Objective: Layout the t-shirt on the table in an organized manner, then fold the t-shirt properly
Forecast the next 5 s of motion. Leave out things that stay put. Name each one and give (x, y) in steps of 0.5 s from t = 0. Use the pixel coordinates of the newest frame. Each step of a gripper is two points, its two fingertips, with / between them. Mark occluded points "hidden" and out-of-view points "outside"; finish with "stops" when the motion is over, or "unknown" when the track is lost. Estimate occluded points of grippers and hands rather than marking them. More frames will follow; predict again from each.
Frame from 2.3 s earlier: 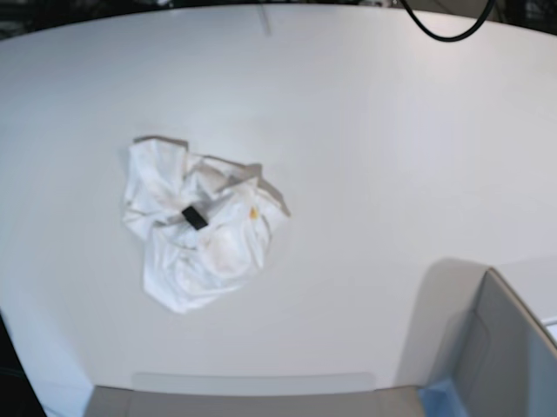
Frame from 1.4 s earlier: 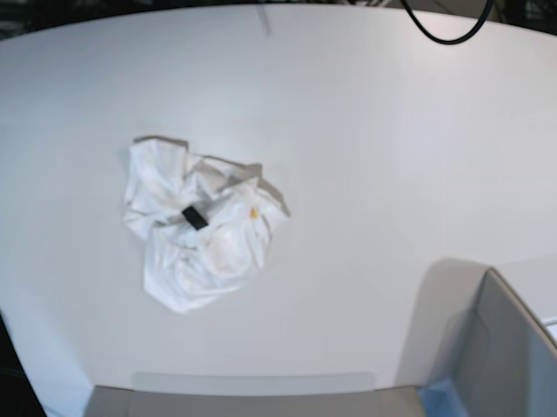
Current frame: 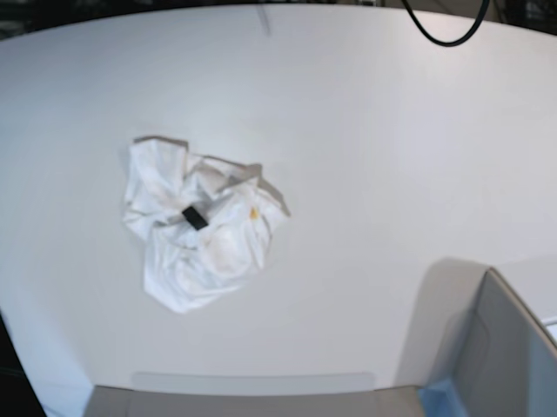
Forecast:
robot's left gripper: outside outside outside outside (453, 58)/(452, 58) (425, 113)/(423, 113) (367, 139)/(360, 134) (360, 149)/(352, 144) (355, 159)/(347, 155) (240, 181)/(233, 175) (212, 187)/(198, 171)
robot's right gripper: outside outside outside outside (122, 54)/(121, 54) (145, 97)/(141, 98) (176, 167)/(155, 171) (203, 210)/(186, 207) (218, 219)/(202, 216) (117, 186)/(103, 178) (95, 167)/(81, 159)

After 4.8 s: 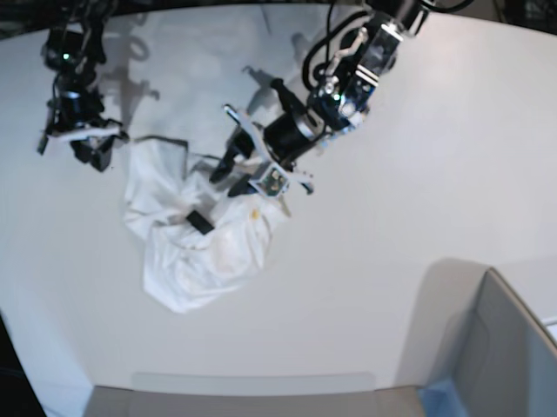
white t-shirt: (200, 222) (200, 222) (200, 222) (200, 222) (199, 225) (254, 217) (291, 216) stops
robot's left gripper: (220, 184)/(206, 169) (243, 215)/(227, 205) (237, 184)/(217, 168) (256, 193)/(235, 179) (234, 212)/(232, 211) (393, 222)/(391, 223) (405, 181)/(404, 182) (407, 177)/(406, 179) stops
robot's right gripper: (98, 169)/(84, 161) (95, 167)/(81, 159) (92, 170)/(77, 162) (92, 170)/(78, 162) (92, 170)/(78, 162) (94, 172)/(79, 166) (136, 173)/(119, 171) (124, 191)/(109, 185) (137, 211)/(122, 206) (152, 209)/(140, 208) (147, 206)/(143, 206)

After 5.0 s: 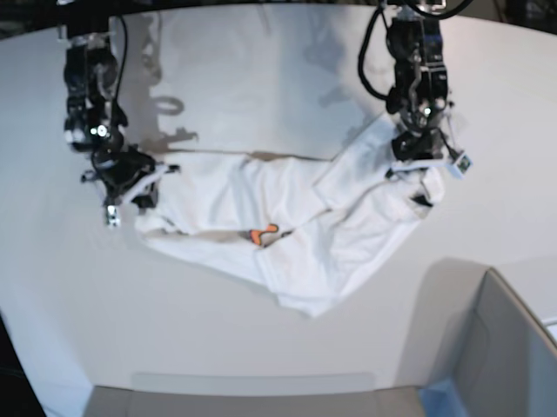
white t-shirt: (293, 215) (284, 206) (281, 200) (280, 200) (281, 200) (281, 201) (283, 203) (284, 205) stops
robot's left gripper: (406, 174)/(405, 175) (406, 173)/(404, 175) (405, 168)/(404, 169) (405, 168)/(404, 169) (405, 168)/(404, 169) (405, 168)/(404, 169) (400, 175)/(397, 179) (394, 184)/(388, 189) (382, 162)/(365, 174) (393, 147)/(375, 158) (364, 158)/(363, 159)
robot's right gripper: (147, 206)/(143, 206) (148, 184)/(144, 186) (154, 164)/(151, 167) (162, 156)/(144, 170) (178, 163)/(159, 178) (158, 161)/(138, 172) (146, 168)/(145, 168) (138, 192)/(137, 192) (137, 186)/(136, 186) (137, 183)/(136, 183) (108, 180)/(107, 180)

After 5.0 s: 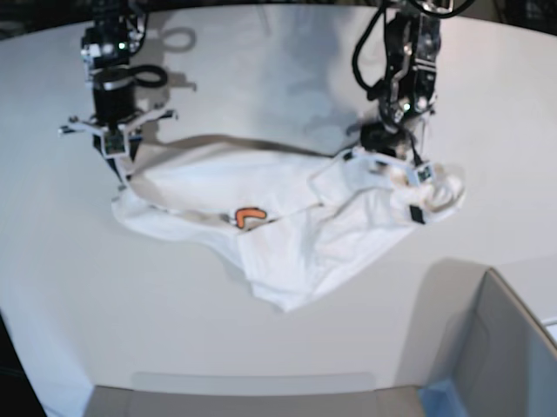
white t-shirt: (283, 208) (268, 216) (264, 220) (255, 206) (251, 198) (250, 197) (250, 197) (250, 197) (250, 197) (250, 200) (249, 213)
robot's left gripper: (364, 157)/(363, 158) (380, 186)/(379, 187) (477, 183)/(477, 184) (462, 170)/(462, 170) (343, 133)/(340, 138) (298, 104)/(290, 112) (297, 102)/(286, 114) (309, 87)/(292, 101) (294, 99)/(278, 114) (284, 128)/(271, 140) (330, 165)/(329, 165)
robot's right gripper: (113, 180)/(112, 180) (94, 185)/(93, 185) (50, 255)/(49, 254) (51, 238)/(50, 237) (67, 219)/(66, 218) (66, 218)/(64, 217) (63, 213)/(62, 213) (63, 213)/(62, 213) (63, 213)/(61, 213) (62, 213)/(61, 213) (34, 227)/(33, 227)

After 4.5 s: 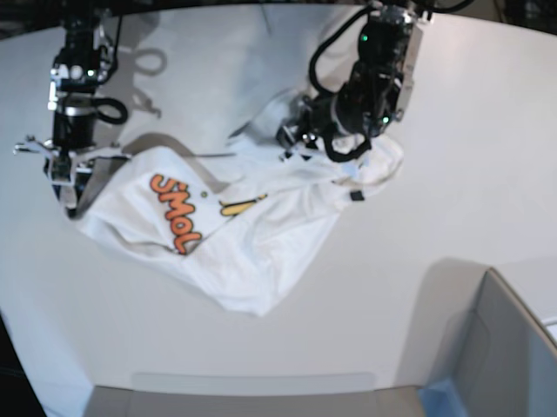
white t-shirt: (250, 201) (248, 214) (247, 228) (264, 275) (281, 322) (297, 314) (312, 275) (320, 260) (328, 246) (303, 198) (290, 200)
robot's left gripper: (281, 130)/(270, 139) (336, 171)/(335, 171) (403, 213)/(403, 213) (438, 309)/(438, 310) (511, 361)/(511, 361) outside outside outside outside (461, 328)/(461, 329) (425, 306)/(424, 307)
robot's right gripper: (62, 213)/(61, 213) (32, 230)/(31, 230) (20, 273)/(18, 272) (78, 351)/(77, 351) (29, 405)/(27, 404) outside (37, 381)/(36, 380) (3, 373)/(1, 373) (38, 369)/(36, 368) (63, 296)/(62, 295) (89, 282)/(88, 282)

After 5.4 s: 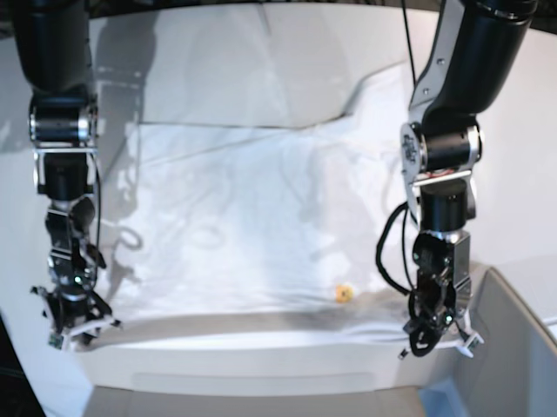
robot's left gripper: (424, 332)/(414, 344) (426, 345)/(413, 354) (419, 322)/(404, 328) (422, 310)/(407, 320) (422, 296)/(407, 305) (404, 260)/(388, 268) (396, 227)/(380, 234) (394, 209)/(377, 215) stops
robot's right gripper: (81, 338)/(64, 330) (87, 329)/(67, 321) (85, 335)/(65, 327) (63, 325)/(44, 314) (50, 352)/(32, 341) (121, 296)/(98, 292) (103, 228)/(84, 215) (101, 186)/(90, 171) (123, 192)/(114, 181) (104, 194)/(103, 193) (181, 268)/(179, 268)

